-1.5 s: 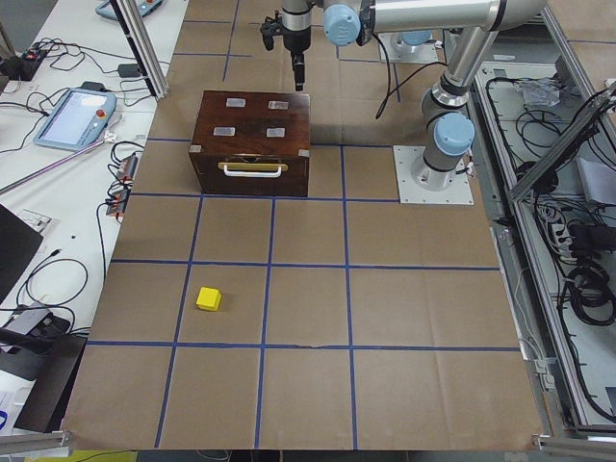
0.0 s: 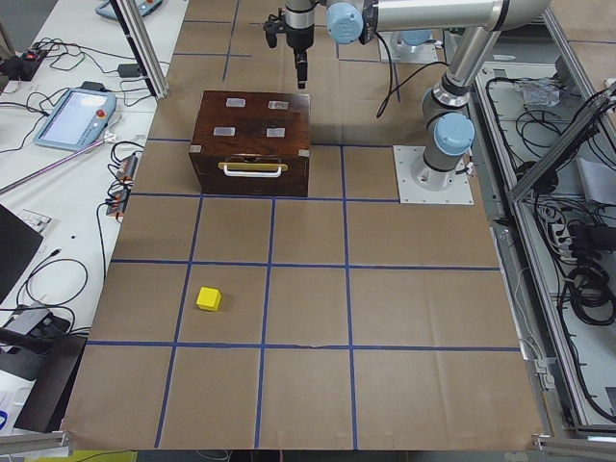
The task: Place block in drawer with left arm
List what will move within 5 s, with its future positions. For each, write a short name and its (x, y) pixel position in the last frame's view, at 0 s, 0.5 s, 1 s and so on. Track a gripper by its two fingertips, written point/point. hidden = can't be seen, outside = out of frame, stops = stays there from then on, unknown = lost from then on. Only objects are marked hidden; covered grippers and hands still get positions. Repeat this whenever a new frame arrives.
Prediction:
robot's left gripper: (302, 89)/(299, 71) (300, 87)/(301, 69) (297, 89)/(299, 70) (292, 122)/(290, 101) (296, 183)/(285, 159) (266, 218)/(261, 190) (257, 221)/(253, 193) (246, 206)/(242, 177) (244, 195)/(240, 167) stops

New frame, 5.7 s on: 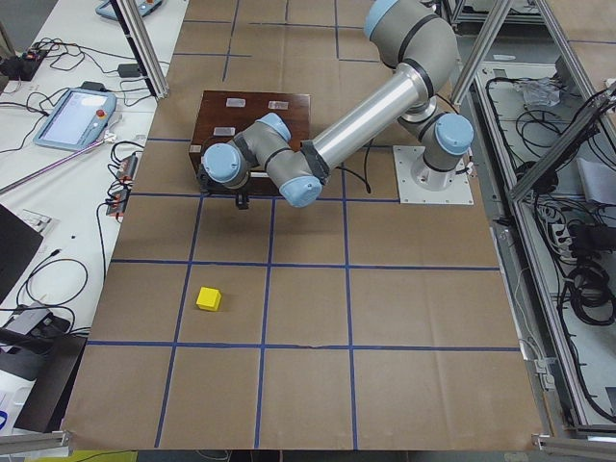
wooden drawer with white handle: (251, 173) (251, 174) (251, 175) (250, 179) (249, 183) (249, 186) (249, 188) stops
robot's left gripper: (246, 200)/(244, 171) (250, 203)/(248, 175) (255, 213)/(253, 186) (259, 225)/(256, 197) (260, 234)/(257, 206) (262, 241)/(258, 212) (264, 249)/(261, 220) (264, 253)/(262, 224) (262, 255)/(260, 226) (244, 273)/(243, 243) (213, 304)/(218, 273)

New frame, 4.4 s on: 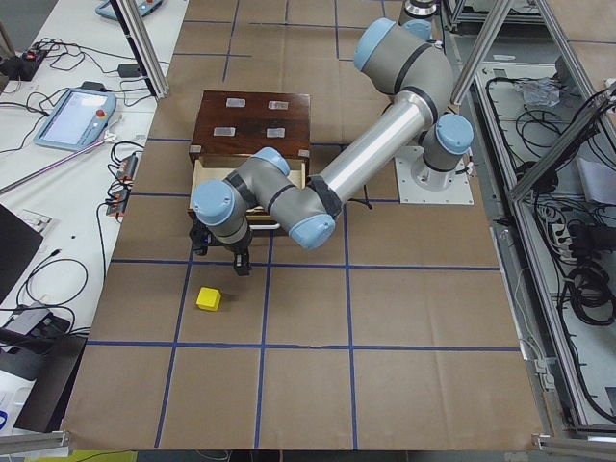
yellow block: (209, 299) (209, 299) (209, 299) (209, 299) (208, 299) (216, 272) (231, 233) (246, 198) (253, 185) (254, 190) (254, 192)
robot's left gripper: (248, 269)/(246, 238) (217, 300)/(221, 269) (204, 315)/(210, 285) (204, 312)/(210, 283) (205, 310)/(211, 289) (207, 294)/(211, 276) (235, 230)/(238, 212) (248, 193)/(252, 176) (255, 194)/(258, 178) (255, 200)/(256, 184) (252, 202)/(254, 187)

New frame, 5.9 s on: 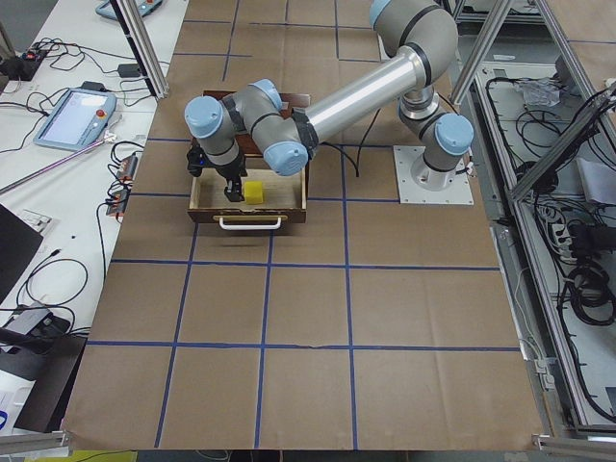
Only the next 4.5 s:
robot's left gripper: (242, 199)/(245, 177) (242, 174)/(246, 148) (267, 116)/(267, 93) (285, 85)/(286, 65) stops

